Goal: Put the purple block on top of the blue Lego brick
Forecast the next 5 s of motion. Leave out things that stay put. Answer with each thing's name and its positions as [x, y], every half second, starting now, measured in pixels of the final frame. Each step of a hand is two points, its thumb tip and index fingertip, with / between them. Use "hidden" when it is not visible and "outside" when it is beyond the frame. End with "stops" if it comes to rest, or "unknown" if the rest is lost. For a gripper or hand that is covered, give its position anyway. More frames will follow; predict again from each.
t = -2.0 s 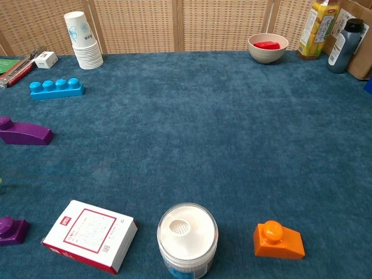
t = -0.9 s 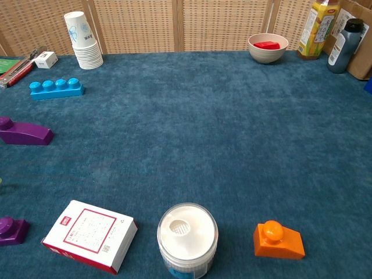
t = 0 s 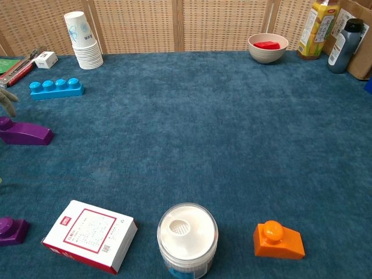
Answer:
purple sloped block: [24, 133] [24, 133] [20, 116] [13, 77] [21, 64] [41, 66] [52, 71] [57, 75] stops
five-fingered robot hand: [0, 138]/[14, 116] [13, 141]/[22, 123] [11, 124]/[16, 107] [2, 86]/[11, 67] [13, 71]/[19, 56] [35, 73]/[35, 59] [48, 78]/[45, 65] [53, 81]/[50, 68] [55, 79]/[52, 67] [52, 80]/[48, 68] [52, 79]/[49, 67]

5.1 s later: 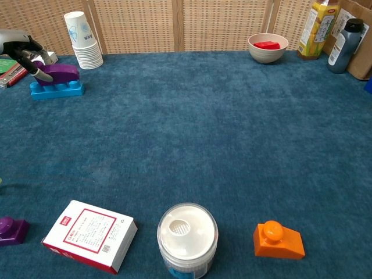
purple sloped block: [56, 74] [53, 70] [51, 68] [47, 68] [46, 70] [50, 70] [58, 69] [68, 70] [59, 71] [53, 73] [53, 76]
five-fingered robot hand: [52, 79]/[49, 67] [49, 77]/[47, 63] [46, 74]/[44, 61] [42, 74]/[40, 61] [40, 77]/[39, 63] [45, 77]/[43, 63] [53, 76]/[52, 62] [62, 77]/[61, 63] [54, 77]/[53, 64] [48, 80]/[46, 66] [48, 82]/[46, 69]

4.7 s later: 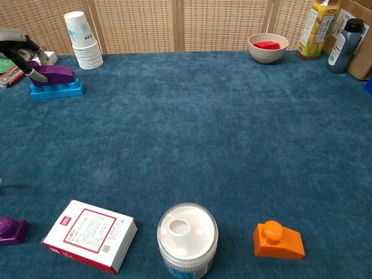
purple sloped block: [52, 74] [55, 77] [60, 76] [58, 77] [57, 79] stops
five-fingered robot hand: [46, 80]/[45, 67] [49, 83]/[48, 70] [55, 83]/[53, 69] [53, 84]/[51, 70] [52, 85]/[51, 71] [50, 85]/[53, 70] [52, 79]/[57, 58] [52, 73]/[58, 49] [56, 58]/[55, 51] [63, 55]/[56, 53] [72, 63]/[63, 60]

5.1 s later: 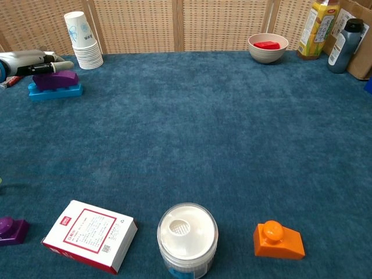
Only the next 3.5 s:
five-fingered robot hand: [74, 65]/[65, 62] [74, 71]/[66, 67] [77, 73]/[69, 69] [80, 77]/[72, 72] [83, 75]/[75, 69] [79, 55]/[72, 49] [60, 33]/[60, 28] [37, 18]/[42, 16]

